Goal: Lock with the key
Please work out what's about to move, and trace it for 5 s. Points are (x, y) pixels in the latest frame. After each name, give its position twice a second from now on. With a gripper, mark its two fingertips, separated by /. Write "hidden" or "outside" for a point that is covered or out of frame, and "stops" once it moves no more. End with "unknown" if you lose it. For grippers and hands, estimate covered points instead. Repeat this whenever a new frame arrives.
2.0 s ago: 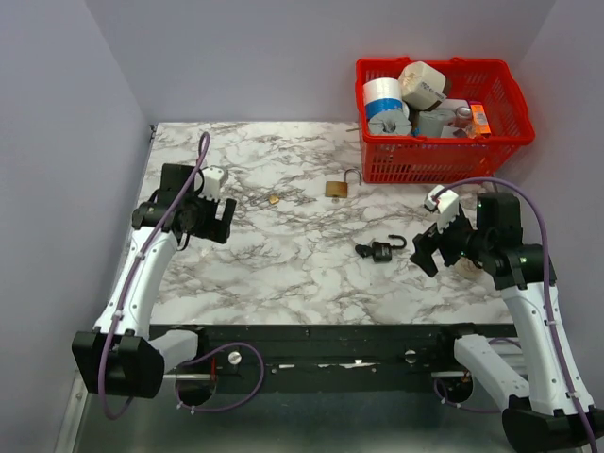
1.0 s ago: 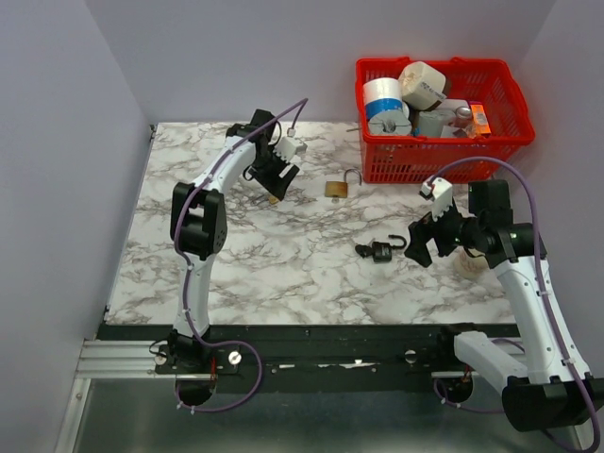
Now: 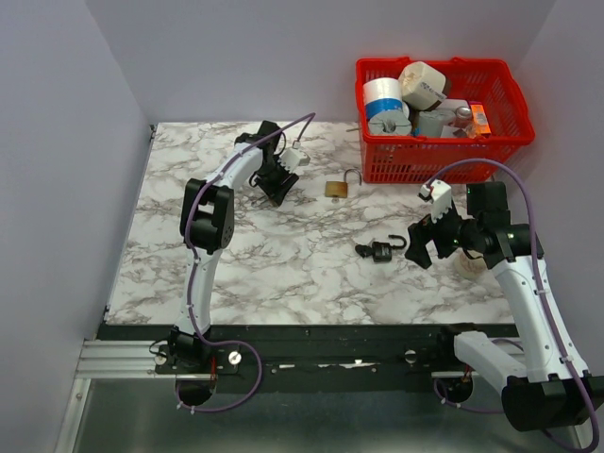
robot's left gripper: (271, 195)/(280, 205) (269, 196)/(277, 205) (268, 199)/(274, 205) (267, 202)/(272, 208) (278, 180)/(281, 191) (305, 219)/(303, 232) (310, 215)/(309, 227) (312, 213)/(311, 225) (310, 201)/(309, 233) (268, 193)/(279, 234) (292, 204)/(297, 234)
robot's right gripper: (407, 253)/(430, 234) (406, 253)/(430, 234) (406, 251)/(429, 233) (403, 250)/(426, 232) (385, 227)/(397, 216) (348, 218)/(354, 210) (323, 222)/(328, 218) (311, 219)/(313, 218) (311, 220)/(311, 220) (335, 210)/(335, 210) (342, 225)/(342, 225)

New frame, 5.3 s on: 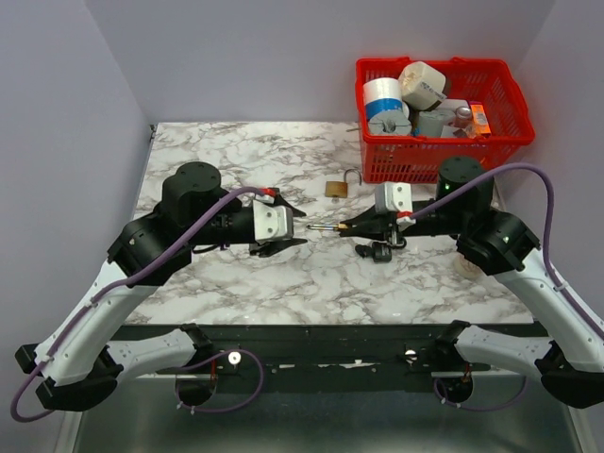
small brass padlock: (327, 226) (327, 227) (326, 228) (325, 230) (323, 235) (321, 236) (324, 216) (326, 178) (311, 162) (295, 156) (288, 153)
robot's left gripper: (306, 215)/(308, 239) (314, 217)/(315, 233) (317, 228)/(317, 228) (318, 231)/(318, 231) (319, 237)/(319, 237) (319, 242)/(319, 242) (307, 205)/(311, 224) (275, 166)/(293, 181) (287, 164)/(300, 159) (291, 159)/(300, 152) (295, 160)/(301, 154)
robot's right gripper: (340, 227)/(340, 227) (338, 228)/(338, 228) (336, 227)/(336, 227) (335, 230)/(335, 230) (329, 236)/(329, 236) (327, 241)/(327, 241) (331, 218)/(331, 218) (336, 189)/(336, 189) (316, 163)/(316, 163) (300, 165)/(300, 165) (296, 161)/(296, 161)

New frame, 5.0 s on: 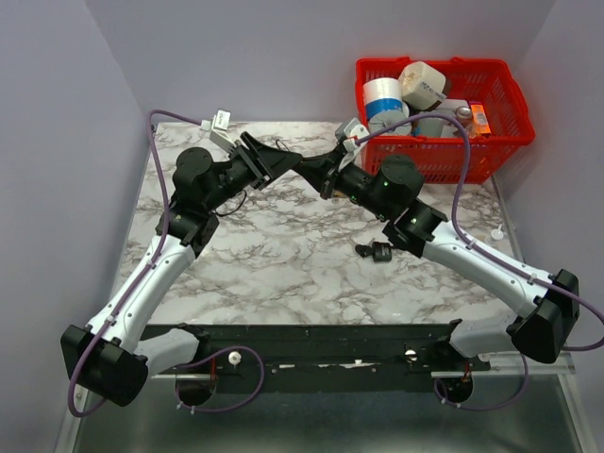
small brass padlock: (288, 153) (284, 157) (281, 161) (280, 163) (279, 166) (277, 168) (277, 172) (277, 174) (277, 175) (246, 169) (213, 239)
small silver key: hidden hidden (293, 176) (293, 177) (293, 178) (292, 180) (292, 183) (291, 186) (291, 186) (288, 199) hidden
robot's left gripper: (295, 160)/(302, 154) (293, 161)/(297, 158) (285, 163)/(289, 159) (284, 163)/(288, 160) (284, 167)/(288, 164) (281, 169)/(285, 166) (282, 173)/(286, 170) (283, 174)/(286, 171) (282, 175)/(286, 172) (248, 162)/(252, 157) (211, 244)/(219, 244)
robot's right gripper: (296, 161)/(296, 161) (289, 173)/(303, 157) (304, 186)/(309, 178) (290, 185)/(294, 179) (289, 184)/(293, 179) (294, 191)/(298, 185) (292, 187)/(297, 179) (288, 188)/(290, 185) (289, 188)/(289, 188) (290, 207)/(290, 207) (283, 215)/(283, 215)

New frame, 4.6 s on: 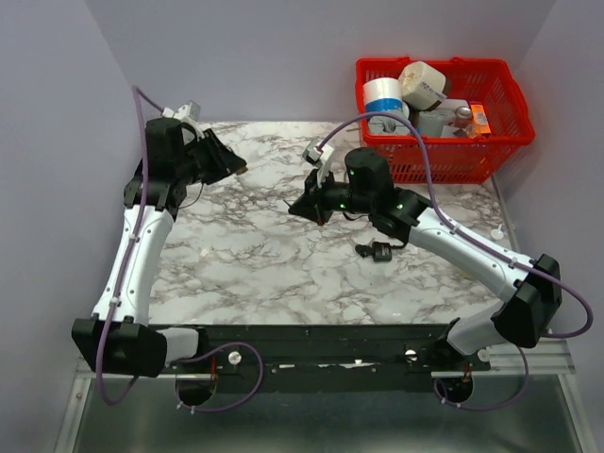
small brass padlock: (238, 168) (209, 247) (205, 254) stops
small silver key: (287, 203) hidden hidden hidden hidden hidden hidden hidden hidden (217, 257) (217, 257)
robot's left gripper: (237, 165)/(244, 162) (207, 248)/(215, 248) (202, 256)/(210, 256) (204, 261)/(211, 261) (197, 259)/(220, 258) (179, 229)/(207, 223) (174, 228)/(202, 220) (172, 229)/(201, 219) (174, 228)/(202, 218) (181, 194)/(207, 187) (182, 180)/(207, 171)
robot's right gripper: (289, 209)/(289, 209) (278, 221)/(278, 221) (256, 231)/(256, 231) (242, 253)/(242, 253) (236, 264)/(236, 264) (223, 270)/(223, 270) (219, 271)/(221, 272) (212, 261)/(218, 264) (216, 263)/(226, 266) (243, 237)/(261, 220) (319, 196)/(346, 188)

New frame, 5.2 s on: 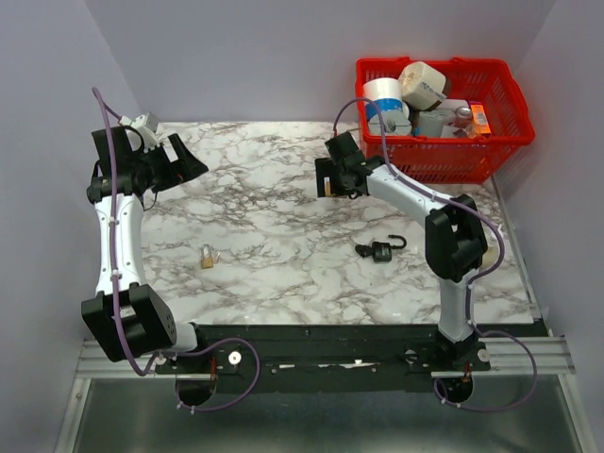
large brass padlock: (341, 186) (341, 186) (341, 186) (341, 186) (339, 188) (332, 196) hidden hidden (309, 226) (308, 228) (309, 231)
robot's left gripper: (182, 176)/(206, 167) (182, 175)/(206, 166) (182, 176)/(206, 167) (177, 175)/(201, 165) (173, 180)/(197, 168) (173, 180)/(197, 168) (176, 186)/(199, 173) (177, 183)/(199, 170) (177, 182)/(199, 171) (175, 182)/(198, 170) (163, 165)/(190, 159)
robot's right gripper: (322, 193)/(351, 190) (325, 190)/(353, 191) (325, 191)/(353, 192) (327, 190)/(348, 191) (326, 192)/(346, 193) (307, 219)/(326, 213) (298, 256)/(314, 235) (296, 245)/(313, 223) (298, 237)/(315, 218) (297, 240)/(313, 222) (299, 237)/(310, 223)

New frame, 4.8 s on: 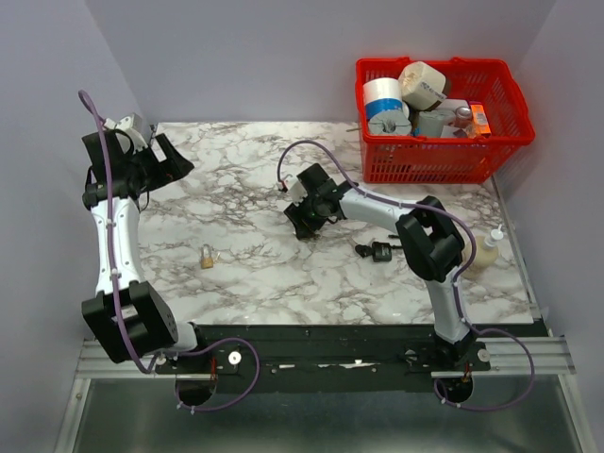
large brass padlock: (308, 228) (310, 237) (295, 232) (291, 233) (290, 239) (289, 242) (285, 236) (293, 217) (300, 208) (302, 205) (303, 203)
robot's left gripper: (166, 174)/(191, 164) (175, 166)/(200, 165) (211, 205)/(224, 231) (256, 232)/(257, 257) (262, 215)/(266, 239) (278, 229)/(278, 234) (278, 234)/(278, 234) (280, 216)/(280, 216) (286, 207)/(286, 207) (288, 204)/(288, 204) (288, 203)/(288, 203)
robot's right gripper: (300, 236)/(310, 223) (304, 245)/(313, 230) (299, 246)/(301, 228) (300, 247)/(297, 228) (300, 252)/(296, 234) (297, 255)/(293, 237) (296, 251)/(294, 226) (310, 233)/(307, 201) (315, 222)/(312, 196) (310, 212)/(309, 205) (309, 212)/(308, 205)

